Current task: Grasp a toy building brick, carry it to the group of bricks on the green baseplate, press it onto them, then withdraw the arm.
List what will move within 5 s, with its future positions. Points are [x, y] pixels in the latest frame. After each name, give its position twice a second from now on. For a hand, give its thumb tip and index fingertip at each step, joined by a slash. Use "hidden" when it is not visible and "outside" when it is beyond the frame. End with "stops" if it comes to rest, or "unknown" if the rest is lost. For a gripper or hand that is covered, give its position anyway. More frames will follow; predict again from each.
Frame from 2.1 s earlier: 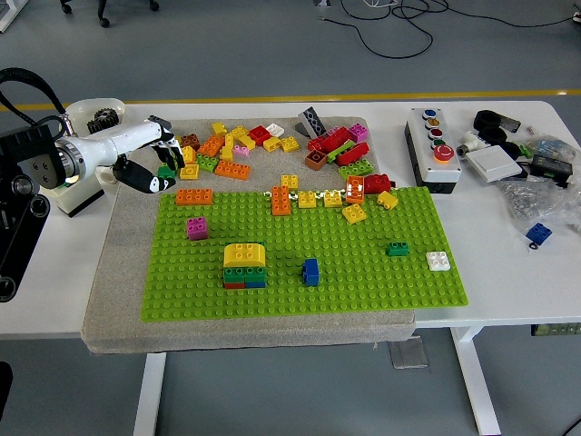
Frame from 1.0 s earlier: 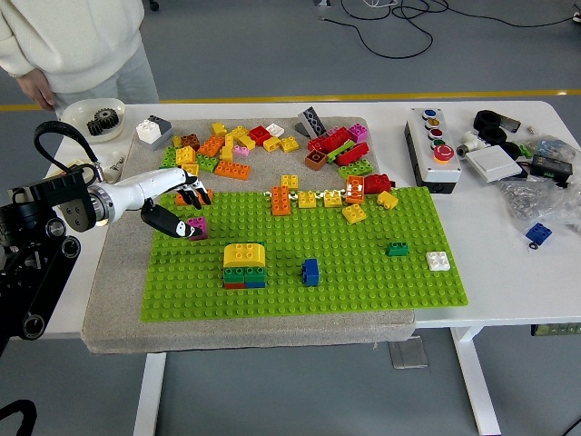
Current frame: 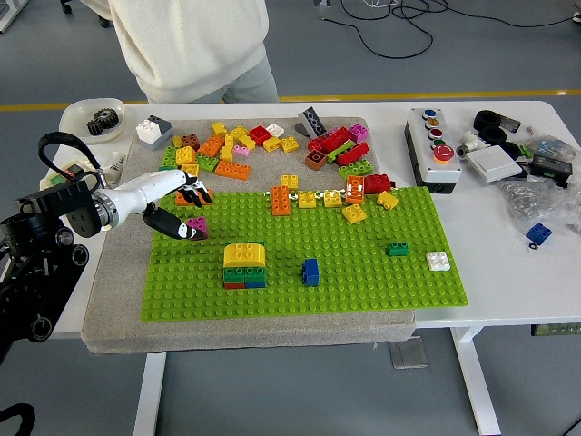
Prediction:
magenta square toy brick: [197, 228] [197, 228] [197, 228] [197, 228] [197, 228] [196, 228] [196, 224] [196, 215] [197, 204] [198, 194] [200, 197]
white and black robot hand: [204, 234]/[201, 207] [203, 234]/[200, 207] [201, 240]/[197, 212] [201, 240]/[197, 213] [201, 240]/[197, 215] [200, 238]/[197, 217] [200, 234]/[198, 214] [201, 225]/[197, 205] [201, 215]/[197, 194] [202, 206]/[199, 183] [205, 209]/[201, 186]

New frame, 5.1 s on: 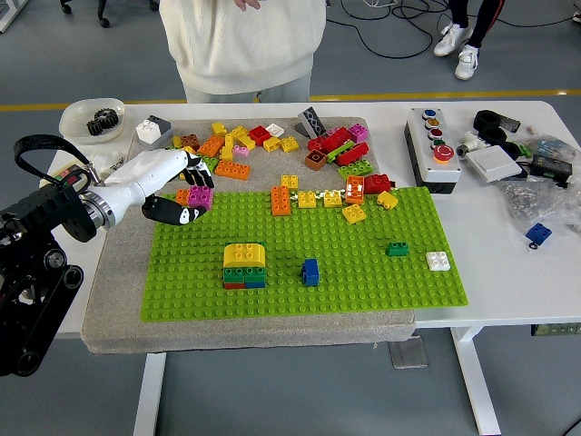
magenta square toy brick: [201, 197] [207, 207] [217, 223] [227, 234] [234, 239] [240, 243] [243, 245] stops
white and black robot hand: [205, 210]/[202, 186] [211, 219]/[208, 195] [222, 236]/[219, 211] [232, 247]/[229, 222] [239, 253]/[237, 227] [245, 257]/[243, 231] [247, 258]/[245, 234] stops

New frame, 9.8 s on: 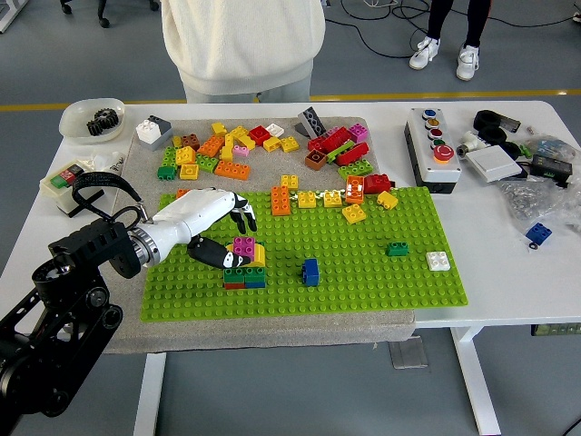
white and black robot hand: [250, 260]/[244, 233] [250, 259]/[243, 232] [249, 258]/[242, 231] [249, 253]/[243, 226] [245, 248]/[239, 218] [252, 255]/[245, 216] [257, 269]/[247, 230] [259, 277]/[249, 239] [261, 280]/[251, 243] stops

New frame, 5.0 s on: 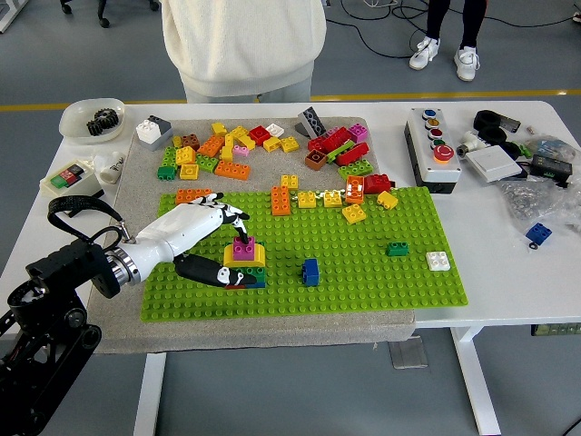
white and black robot hand: [256, 280]/[247, 243] [255, 281]/[246, 245] [255, 282]/[247, 246] [254, 280]/[246, 244] [255, 271]/[247, 234] [257, 243]/[247, 203] [248, 208]/[239, 161] [239, 193]/[232, 134] [235, 183]/[222, 122] [238, 179]/[225, 117] [242, 173]/[229, 110]

